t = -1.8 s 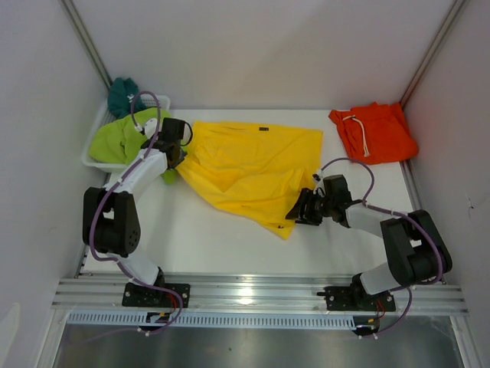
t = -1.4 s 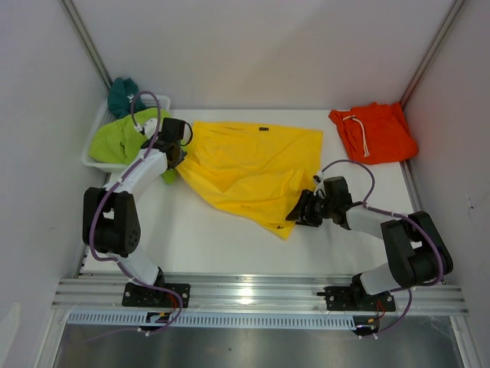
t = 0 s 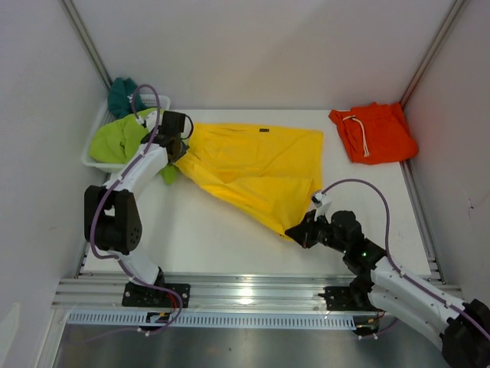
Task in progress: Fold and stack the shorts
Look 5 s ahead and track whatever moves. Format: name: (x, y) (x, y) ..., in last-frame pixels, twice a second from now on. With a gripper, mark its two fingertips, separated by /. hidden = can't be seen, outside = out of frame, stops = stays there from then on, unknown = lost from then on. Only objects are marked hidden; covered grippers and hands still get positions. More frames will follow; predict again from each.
yellow shorts: (257, 169) (259, 171) (262, 171) (265, 172) (267, 173) (269, 174) (270, 175) (267, 179) (258, 187) stops
robot's left gripper: (176, 154)/(176, 154) (178, 154)/(178, 154) (181, 158)/(182, 157) (169, 167)/(188, 154) (170, 197)/(188, 184) (180, 207)/(197, 194) (191, 199)/(192, 199) (180, 167)/(180, 167) (176, 168)/(176, 168) stops
robot's right gripper: (286, 231)/(286, 231) (292, 233)/(292, 233) (302, 226)/(302, 226) (327, 211)/(327, 211) (324, 201)/(324, 201) (314, 215)/(314, 215) (306, 234)/(306, 234) (291, 248)/(291, 248) (277, 277)/(278, 276) (266, 278)/(274, 269) (272, 266)/(283, 260)

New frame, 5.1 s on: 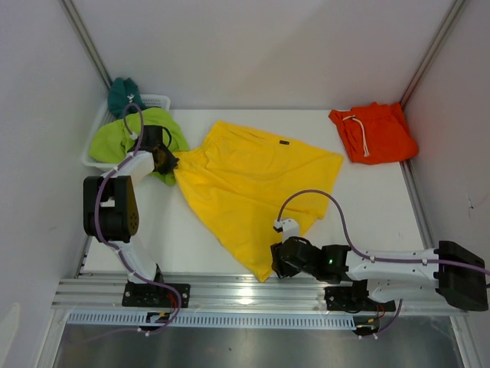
yellow shorts: (256, 189) (256, 189) (256, 189) (256, 189) (256, 189) (256, 189) (256, 191) (256, 195) (251, 193) (243, 188) (240, 180)
robot's left gripper: (175, 168)/(175, 168) (175, 168)/(175, 168) (174, 167)/(174, 167) (174, 167)/(174, 167) (174, 167)/(174, 167) (174, 167)/(174, 167) (174, 165)/(174, 165) (174, 170)/(174, 170) (170, 159)/(170, 159) (161, 138)/(161, 138) (161, 124)/(161, 124)
robot's right gripper: (272, 267)/(283, 261) (263, 270)/(277, 267) (269, 264)/(280, 268) (267, 256)/(276, 262) (268, 251)/(276, 256) (267, 255)/(267, 255) (257, 279)/(257, 279) (254, 284)/(254, 284) (256, 269)/(256, 269) (257, 261)/(257, 261) (284, 195)/(284, 195)

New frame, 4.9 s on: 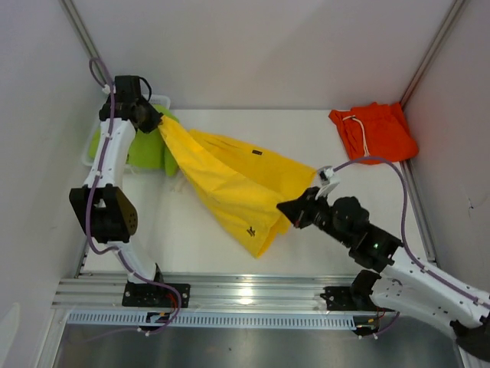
yellow shorts: (240, 182) (240, 173) (241, 164) (244, 163) (246, 174) (244, 174) (245, 169) (250, 167) stops
robot's left gripper: (160, 123)/(160, 123) (170, 119)/(170, 119) (175, 106)/(175, 106) (169, 115)/(169, 115) (162, 132)/(162, 132) (166, 121)/(166, 121) (187, 125)/(187, 125) (199, 120)/(199, 120) (197, 126)/(198, 124) (195, 131)/(202, 111) (195, 116)/(209, 98)
robot's right gripper: (277, 206)/(277, 206) (297, 179)/(297, 179) (301, 163)/(301, 163) (306, 165)/(306, 165) (308, 191)/(308, 191) (309, 164)/(309, 164) (307, 151)/(307, 151) (311, 147)/(311, 147) (321, 160)/(321, 160) (322, 147)/(331, 161) (313, 168)/(325, 181)

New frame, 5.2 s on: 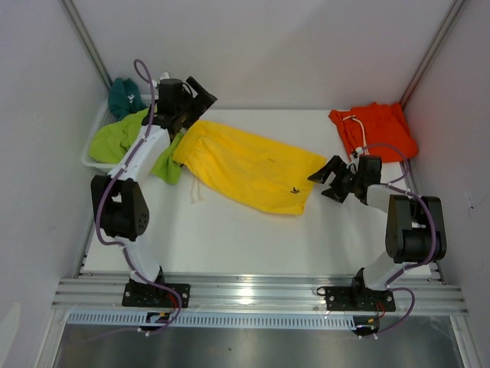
yellow shorts: (250, 168) (251, 168) (252, 167) (272, 174) (290, 184) (291, 184) (292, 184) (297, 185) (293, 184) (289, 189) (286, 202)
robot's left gripper: (198, 117)/(214, 99) (218, 154)/(238, 142) (223, 165)/(244, 156) (221, 166)/(242, 158) (208, 168)/(229, 161) (212, 163)/(230, 155) (224, 161)/(239, 153) (238, 164)/(241, 162) (232, 161)/(232, 161) (220, 184)/(220, 184) (212, 199)/(227, 192)
robot's right gripper: (309, 178)/(322, 191) (299, 183)/(310, 196) (298, 185)/(300, 188) (321, 193)/(321, 193) (345, 208)/(345, 208) (345, 209)/(345, 209) (343, 208)/(343, 208) (343, 208)/(343, 208) (341, 191)/(362, 205) (305, 168)/(325, 173) (246, 189)/(259, 188)

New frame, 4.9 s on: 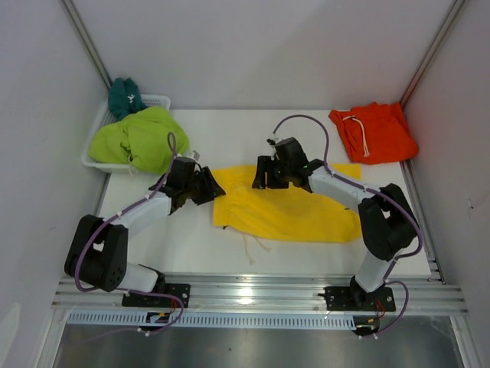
yellow shorts: (286, 202) (286, 202) (285, 201) (284, 201) (284, 200) (283, 198) (271, 195) (256, 195) (243, 197) (229, 200) (231, 200)
robot's left gripper: (215, 197)/(224, 193) (205, 207)/(223, 197) (214, 199)/(229, 189) (218, 198)/(230, 187) (224, 197)/(229, 192) (224, 196)/(225, 195) (205, 188)/(205, 188) (192, 182)/(192, 182) (181, 173)/(182, 173) stops
robot's right gripper: (254, 186)/(267, 186) (235, 196)/(241, 195) (236, 199)/(237, 199) (235, 197)/(236, 197) (235, 197)/(235, 197) (231, 197)/(235, 197) (249, 182)/(251, 182) (256, 202)/(256, 202) (228, 213)/(228, 213) (212, 213)/(212, 213) (226, 190)/(226, 190)

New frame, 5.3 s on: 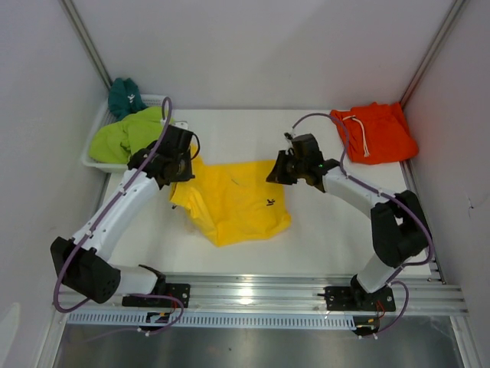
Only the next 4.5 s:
yellow shorts: (233, 200) (237, 202) (240, 203) (242, 204) (244, 205) (245, 205) (246, 205) (246, 206) (247, 208) (250, 214)
robot's left gripper: (184, 175)/(184, 175) (193, 173)/(194, 173) (216, 171)/(217, 171) (240, 178)/(241, 178) (252, 184)/(259, 185) (254, 186)/(280, 187) (226, 191)/(251, 187) (242, 177)/(265, 175) (259, 183)/(278, 181) (260, 184)/(277, 183)
robot's right gripper: (267, 180)/(267, 180) (282, 205)/(282, 205) (274, 212)/(274, 212) (273, 212)/(273, 212) (273, 212)/(273, 212) (276, 211)/(276, 211) (282, 202)/(295, 204) (269, 206)/(276, 207) (275, 218)/(275, 218) (282, 231)/(282, 231)

